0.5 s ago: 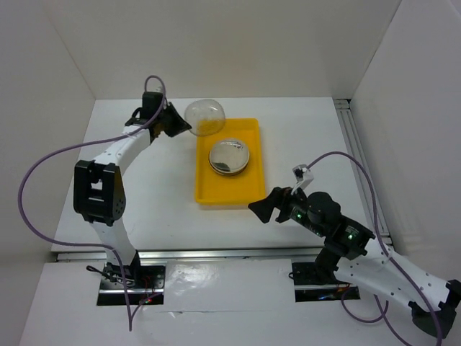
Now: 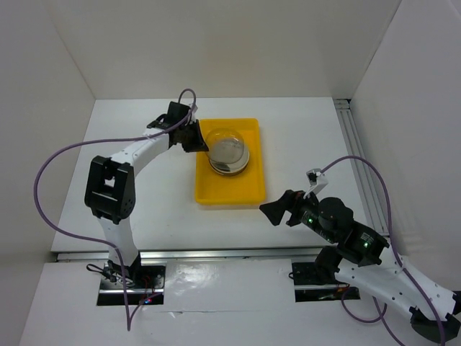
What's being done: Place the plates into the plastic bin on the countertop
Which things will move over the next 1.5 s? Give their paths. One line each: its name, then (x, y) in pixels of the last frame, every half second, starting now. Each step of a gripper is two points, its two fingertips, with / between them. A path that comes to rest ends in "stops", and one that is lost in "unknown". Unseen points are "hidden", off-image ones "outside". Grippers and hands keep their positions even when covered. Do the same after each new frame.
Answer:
robot's left gripper: (208, 150)/(208, 150) (205, 157)/(220, 153) (191, 144)/(215, 142) (131, 193)/(156, 190)
robot's right gripper: (260, 206)/(279, 202) (261, 206)/(280, 203) (261, 205)/(281, 202) (278, 185)/(301, 182)

